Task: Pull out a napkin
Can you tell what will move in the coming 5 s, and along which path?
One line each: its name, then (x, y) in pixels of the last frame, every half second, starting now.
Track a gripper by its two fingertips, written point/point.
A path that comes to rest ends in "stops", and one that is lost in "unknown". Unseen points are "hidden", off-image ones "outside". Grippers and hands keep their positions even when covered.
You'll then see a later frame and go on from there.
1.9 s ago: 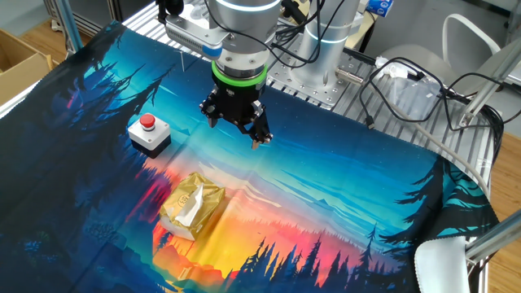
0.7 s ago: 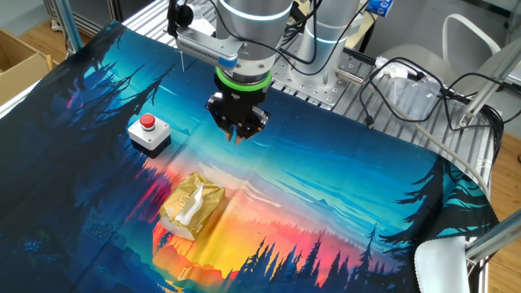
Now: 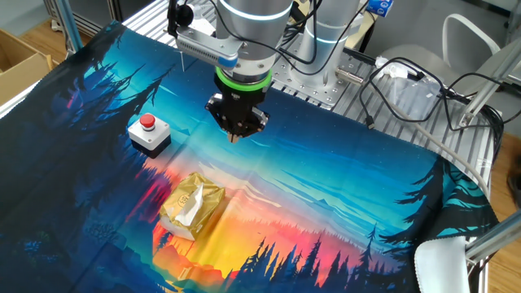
gripper: (234, 138)/(234, 138) (232, 140)/(232, 140) (227, 145)/(227, 145) (218, 153)/(218, 153) (208, 165)/(208, 165) (204, 176)/(204, 176) (202, 180)/(202, 180) (205, 185)/(196, 181) (208, 189)/(193, 182) (208, 190)/(191, 184) (206, 197)/(189, 190)

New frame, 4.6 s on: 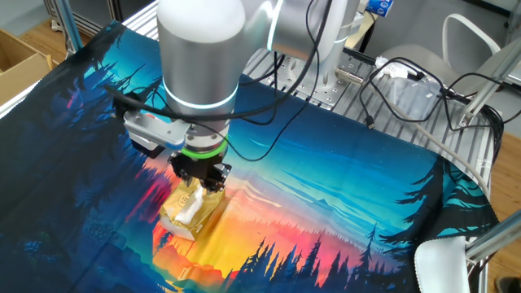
gripper: (206, 192)/(190, 185) (206, 197)/(190, 190) (205, 202)/(188, 195) (203, 204)/(194, 200) stops

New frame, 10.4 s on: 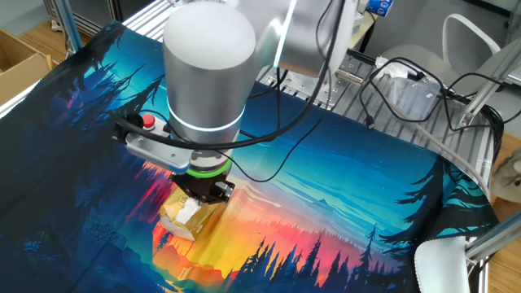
white paper napkin: (189, 208) (189, 203) (189, 198) (188, 193) (183, 187) (183, 177) (185, 157) (170, 157) (182, 153) (161, 158) (123, 180)
gold tissue pack: (192, 207) (192, 207) (193, 207) (194, 209) (191, 208) (194, 199) (200, 193) stops
gripper: (201, 201)/(201, 201) (198, 190)/(198, 190) (196, 173)/(196, 173) (195, 158)/(195, 158) (196, 140)/(196, 140) (198, 130)/(198, 130) (197, 124)/(197, 124) (193, 127)/(193, 127) (188, 126)/(188, 126) (165, 127)/(165, 127) (158, 128)/(158, 127)

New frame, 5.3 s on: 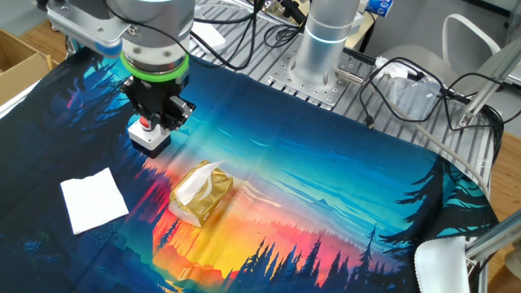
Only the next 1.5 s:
gripper: (162, 128)/(156, 125) (172, 134)/(154, 124) (179, 134)/(150, 122) (179, 133)/(150, 122)

